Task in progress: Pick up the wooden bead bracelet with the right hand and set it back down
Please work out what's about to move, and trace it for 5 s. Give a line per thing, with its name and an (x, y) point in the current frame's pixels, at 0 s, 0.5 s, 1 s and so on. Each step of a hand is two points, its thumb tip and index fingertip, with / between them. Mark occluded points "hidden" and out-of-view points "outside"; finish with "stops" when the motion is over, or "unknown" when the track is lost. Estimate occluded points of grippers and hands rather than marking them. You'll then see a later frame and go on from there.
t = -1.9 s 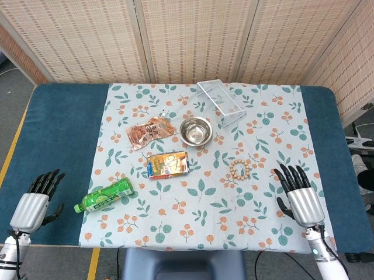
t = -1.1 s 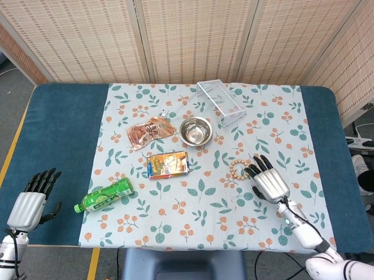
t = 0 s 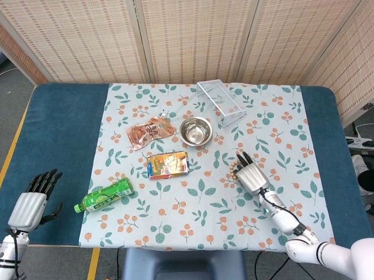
wooden bead bracelet: (240, 170) (239, 171) (239, 178) (223, 178) (222, 169) (221, 176) (220, 178) (220, 178) (227, 180) (230, 178) (230, 178)
right robot hand: (238, 180)/(234, 171) (238, 180)/(234, 173) (237, 185)/(233, 178) (225, 178)/(224, 173) (224, 170)/(217, 168) (224, 172)/(216, 176) (224, 169)/(214, 177) (233, 169)/(214, 178) (238, 168)/(213, 179) (243, 165)/(216, 177) (244, 166)/(217, 178)

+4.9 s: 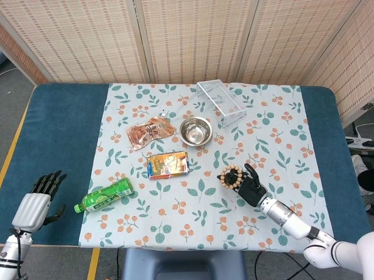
wooden bead bracelet: (231, 177) (226, 181) (221, 185) (219, 186) (219, 186) (218, 188) (219, 186) (224, 177) (235, 171) (245, 178) (248, 181)
right robot hand: (245, 164)/(217, 177) (237, 172)/(213, 182) (229, 177)/(211, 186) (224, 178)/(215, 189) (224, 179)/(216, 194) (224, 180)/(215, 196) (224, 179)/(216, 195) (230, 176)/(220, 187) (244, 178)/(233, 173) (254, 174)/(244, 165) (262, 179)/(251, 161)

